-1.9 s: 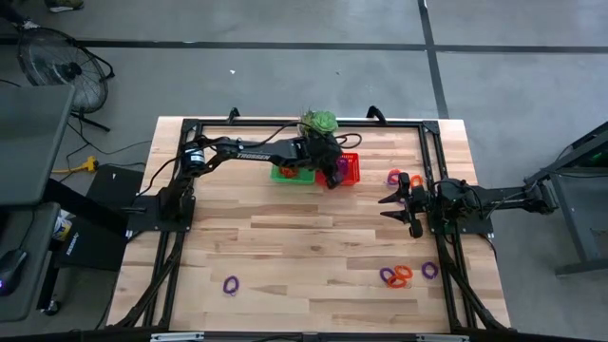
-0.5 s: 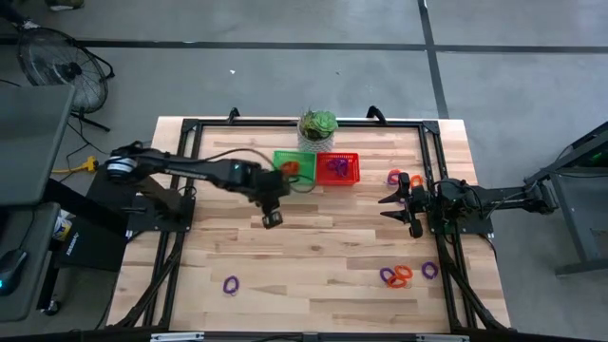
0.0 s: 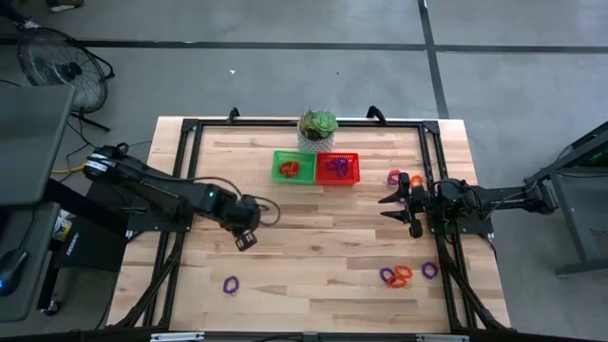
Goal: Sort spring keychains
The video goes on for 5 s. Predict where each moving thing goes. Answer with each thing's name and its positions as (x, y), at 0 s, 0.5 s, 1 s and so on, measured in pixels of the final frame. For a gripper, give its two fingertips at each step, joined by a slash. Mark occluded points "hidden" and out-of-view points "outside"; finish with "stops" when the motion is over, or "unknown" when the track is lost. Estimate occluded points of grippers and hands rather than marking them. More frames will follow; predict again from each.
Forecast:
robot's left gripper: (247, 227)/(247, 227) (231, 245)/(231, 245) (227, 269)/(227, 269) (230, 279)/(230, 279) (225, 278)/(231, 283) (222, 279)/(229, 285) (224, 282)/(229, 286) (228, 282)/(228, 282) (245, 276)/(245, 276) (269, 259)/(269, 259) (289, 237)/(289, 237)

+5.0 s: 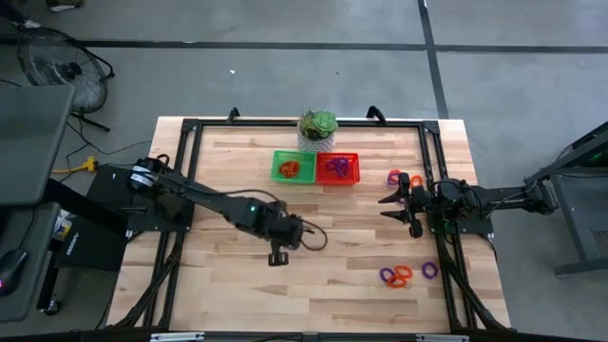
purple spring keychain: hidden (317, 208) (332, 163) (339, 157) (339, 164) stops
robot's left gripper: (289, 237)/(289, 237) (314, 202)/(314, 202) (329, 154)/(329, 154) (335, 152)/(335, 152) (335, 159)/(336, 160) (333, 158)/(336, 164) (335, 169)/(336, 170) (313, 190)/(313, 190) (274, 197)/(274, 197) (255, 198)/(255, 198) (242, 200)/(242, 200)

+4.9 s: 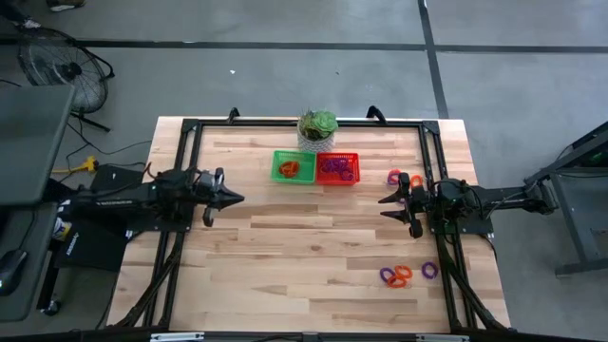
robot's right gripper: (380, 213)/(378, 203) (380, 213)/(378, 203) (380, 213)/(378, 203) (380, 213)/(378, 203) (380, 213)/(378, 203) (381, 209)/(379, 199) (383, 190)/(383, 180) (370, 166)/(374, 159) (380, 168)/(387, 166) (392, 177)/(401, 175) (395, 179)/(405, 175)

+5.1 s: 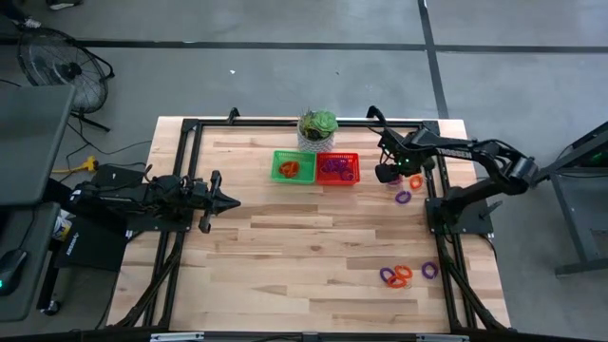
purple spring keychain: (394, 178) (394, 178) (393, 178) (392, 179) (387, 175) (372, 169) (347, 166) (331, 165) stops
robot's right gripper: (394, 178)/(404, 175) (396, 178)/(403, 175) (398, 177)/(400, 177) (397, 177)/(397, 177) (393, 172)/(394, 172) (374, 166)/(374, 166) (348, 161)/(348, 161) (344, 153)/(345, 153) (346, 159)/(347, 158) (349, 156)/(353, 152) (379, 172)/(385, 168)

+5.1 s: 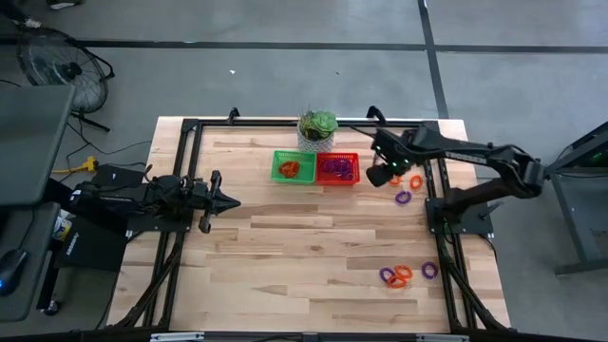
purple spring keychain: (403, 198) (403, 198) (403, 198) (403, 198) (403, 198) hidden hidden hidden (342, 170) (332, 168) (333, 169)
robot's right gripper: (383, 177)/(389, 174) (394, 199)/(400, 197) (395, 201)/(401, 199) (394, 203)/(400, 200) (393, 205)/(397, 202) (394, 204)/(395, 204) (388, 199)/(388, 199) (370, 177)/(371, 177) (345, 167)/(346, 167) (340, 173)/(341, 172) (341, 172)/(343, 169)

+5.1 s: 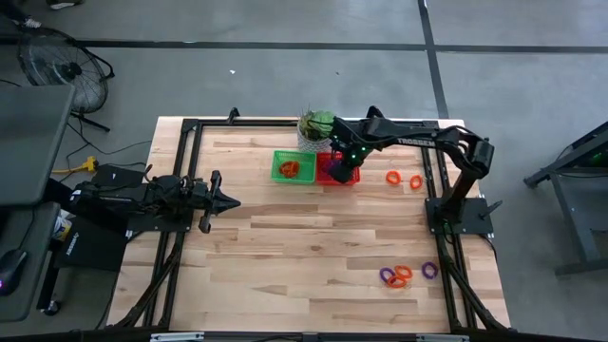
robot's right gripper: (342, 171)/(344, 168) (369, 168)/(372, 166) (379, 182)/(389, 179) (381, 181)/(391, 177) (380, 184)/(390, 181) (384, 184)/(387, 183) (385, 182)/(386, 182) (381, 174)/(383, 174) (358, 160)/(359, 159) (321, 156)/(321, 155) (301, 168)/(302, 166)

